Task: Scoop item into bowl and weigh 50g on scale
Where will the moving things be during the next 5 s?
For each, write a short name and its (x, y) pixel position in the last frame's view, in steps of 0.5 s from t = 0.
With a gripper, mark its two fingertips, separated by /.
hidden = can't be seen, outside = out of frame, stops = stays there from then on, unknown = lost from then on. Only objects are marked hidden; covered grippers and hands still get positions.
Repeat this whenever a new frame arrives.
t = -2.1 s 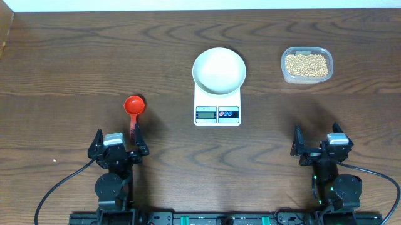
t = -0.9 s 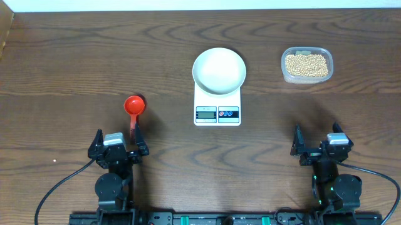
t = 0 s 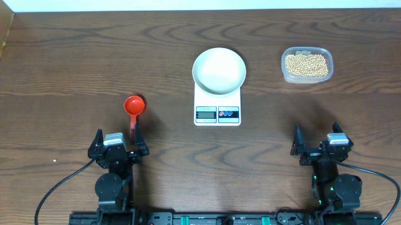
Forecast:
robot's left gripper: (102, 130)/(136, 125) (102, 130)/(136, 125) (102, 130)/(136, 125) (102, 130)/(136, 125) (102, 130)/(136, 125) (102, 130)/(136, 125) (102, 130)/(136, 125) (102, 130)/(136, 125) (105, 127)/(139, 124) (107, 105)/(142, 105) (117, 81)/(149, 83)

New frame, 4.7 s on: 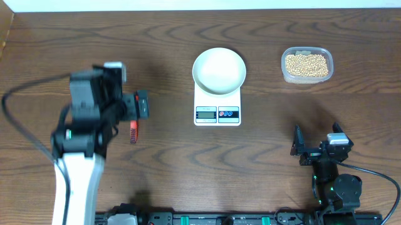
red measuring scoop: (134, 112) (134, 112) (134, 112) (134, 112) (134, 112) (134, 112) (135, 111) (136, 110) (136, 109) (132, 103) (127, 95)
robot's left gripper: (112, 92)/(146, 92) (118, 83)/(149, 85) (107, 94)/(128, 92) (119, 104)/(130, 103) (124, 108)/(131, 108) (125, 105)/(130, 105) (126, 104)/(128, 104) (127, 104)/(128, 104) (126, 107)/(132, 106) (127, 103)/(128, 103) (116, 92)/(116, 91)

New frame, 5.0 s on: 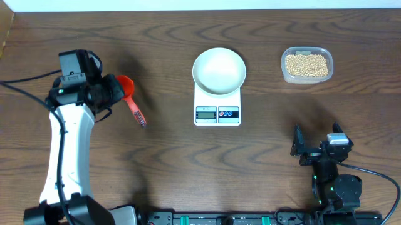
red measuring scoop: (127, 95) (137, 103) (137, 101) (138, 103) (139, 106) (140, 107) (144, 104) (149, 102) (150, 102) (158, 99) (169, 97)
robot's left gripper: (116, 92)/(116, 91) (127, 100)/(128, 100) (126, 100)/(127, 99) (127, 103)/(128, 102) (129, 111)/(130, 110) (129, 111)/(130, 110) (133, 112)/(134, 111) (139, 108)/(140, 107) (139, 108)/(140, 107) (145, 105)/(145, 104) (159, 103)/(160, 102)
robot's right gripper: (297, 126)/(332, 124) (297, 126)/(332, 124) (297, 126)/(332, 124) (297, 126)/(332, 124) (297, 126)/(332, 124) (297, 126)/(332, 124) (292, 127)/(324, 125) (269, 138)/(293, 129) (264, 119)/(287, 106) (256, 96)/(272, 84) (240, 107)/(255, 93)

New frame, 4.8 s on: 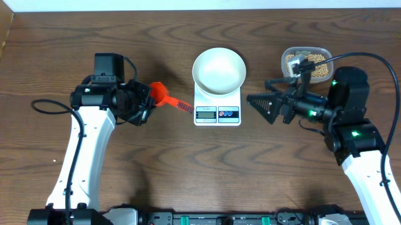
red measuring scoop: (165, 97) (176, 98) (188, 99) (195, 100) (198, 101) (202, 102) (202, 103) (203, 103) (204, 105) (207, 106) (219, 107)
robot's left gripper: (155, 104)/(156, 103) (165, 103)/(165, 102) (176, 105)/(177, 104) (186, 109)/(186, 108) (190, 111)/(190, 110) (191, 112)/(192, 111) (192, 113)/(192, 112) (192, 113)/(192, 112) (188, 119)/(191, 111) (183, 104)/(190, 97) (176, 94)/(184, 89)
robot's right gripper: (248, 98)/(263, 85) (236, 111)/(251, 96) (228, 113)/(238, 105) (218, 102)/(229, 100) (215, 104)/(225, 105) (214, 104)/(220, 104) (213, 107)/(216, 107) (214, 106)/(214, 106) (215, 108)/(215, 108) (218, 111)/(218, 111) (230, 112)/(230, 112)

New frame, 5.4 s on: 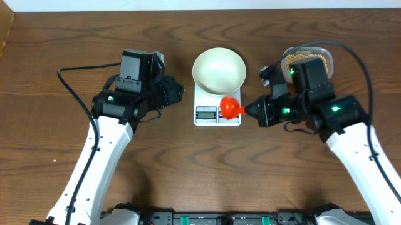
red measuring scoop: (237, 109) (262, 91) (289, 78) (316, 65) (311, 72) (308, 76) (316, 71) (322, 66) (328, 61) (335, 56) (328, 60)
robot's left gripper: (174, 90)/(182, 87) (174, 89)/(182, 87) (174, 89)/(183, 88) (174, 92)/(183, 90) (173, 96)/(182, 95) (173, 93)/(182, 91) (173, 92)/(182, 91) (174, 88)/(183, 87) (172, 85)/(181, 83) (173, 81)/(182, 80) (173, 81)/(182, 79)
robot's right gripper: (246, 109)/(246, 109) (269, 93)/(269, 93) (306, 81)/(306, 81) (322, 70)/(322, 70) (319, 79)/(319, 79) (313, 86)/(313, 86) (320, 78)/(320, 78) (340, 64)/(340, 64) (333, 61)/(333, 61) (333, 58)/(333, 58) (327, 61)/(327, 61)

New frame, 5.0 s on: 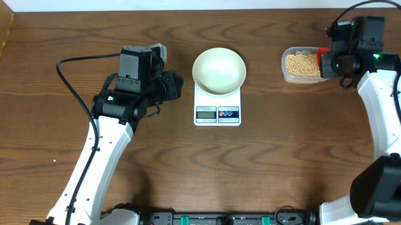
robot's left gripper: (173, 81)/(182, 79) (173, 81)/(182, 79) (173, 81)/(182, 79) (174, 81)/(184, 80) (202, 99)/(208, 99) (212, 111)/(214, 112) (217, 116)/(219, 116) (222, 115)/(223, 115) (224, 115)/(225, 115) (224, 116)/(225, 116) (223, 112)/(224, 112)

